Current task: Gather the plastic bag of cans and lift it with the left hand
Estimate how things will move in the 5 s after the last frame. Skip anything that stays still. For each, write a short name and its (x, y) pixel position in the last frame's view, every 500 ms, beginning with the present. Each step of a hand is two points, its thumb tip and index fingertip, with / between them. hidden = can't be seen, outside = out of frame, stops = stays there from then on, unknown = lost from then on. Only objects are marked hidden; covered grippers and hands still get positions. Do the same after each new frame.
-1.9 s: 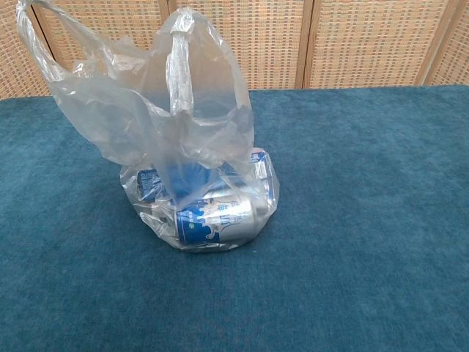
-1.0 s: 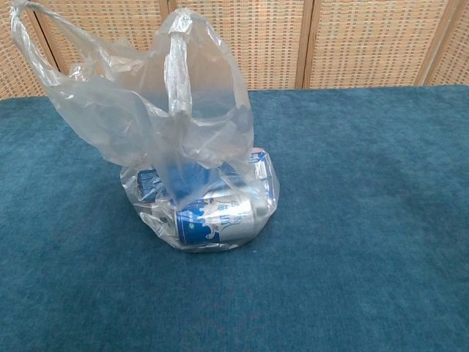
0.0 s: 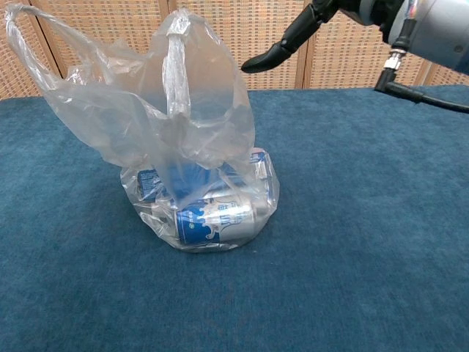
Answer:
clear plastic bag of cans: (174, 134) (171, 136) (167, 135) (167, 127) (171, 116) (177, 110) (183, 112) (187, 113) (191, 117) (196, 122) (197, 117)
left hand: outside outside outside outside outside outside (0, 0)/(0, 0) (3, 0)/(62, 0) (43, 0)/(120, 21) (20, 0)/(149, 5) (48, 1)/(117, 0)
right hand: (243, 68)/(229, 0) (182, 54)/(168, 0) (145, 29)/(133, 0) (166, 2)/(156, 0) (207, 0)/(198, 0) (224, 0)/(217, 0) (245, 0)/(241, 0) (252, 0)/(248, 0) (253, 0)/(249, 0) (259, 0)/(255, 0) (265, 0)/(261, 0)

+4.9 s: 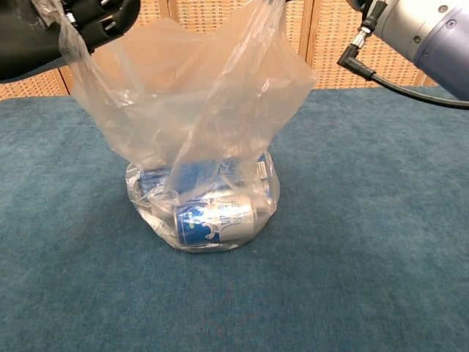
clear plastic bag of cans: (196, 117) (198, 116) (202, 116) (205, 119) (206, 121) (206, 120) (208, 120) (210, 122) stops
left hand: (40, 0)/(110, 0) (81, 5)/(145, 1) (130, 7)/(189, 1) (183, 11)/(234, 0) (216, 16)/(258, 0) (225, 13)/(267, 0) (232, 14)/(274, 0) (274, 23)/(298, 0) (304, 27)/(316, 2) (317, 31)/(327, 4) (315, 30)/(326, 2)
right hand: (267, 0)/(262, 0) (257, 0)/(253, 0) (244, 0)/(241, 0) (232, 0)/(228, 0) (229, 0)/(225, 0) (237, 0)/(233, 0) (242, 0)/(238, 0) (231, 0)/(227, 0) (222, 0)/(218, 0) (246, 0)/(242, 0) outside

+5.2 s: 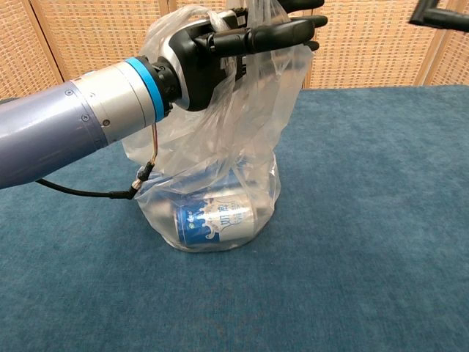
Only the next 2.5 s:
clear plastic bag of cans: (213, 123) (213, 121) (212, 117) (205, 108) (196, 96) (169, 87)
left hand: (313, 29)/(324, 1) (308, 14)/(319, 0) (286, 4)/(299, 0) outside outside outside

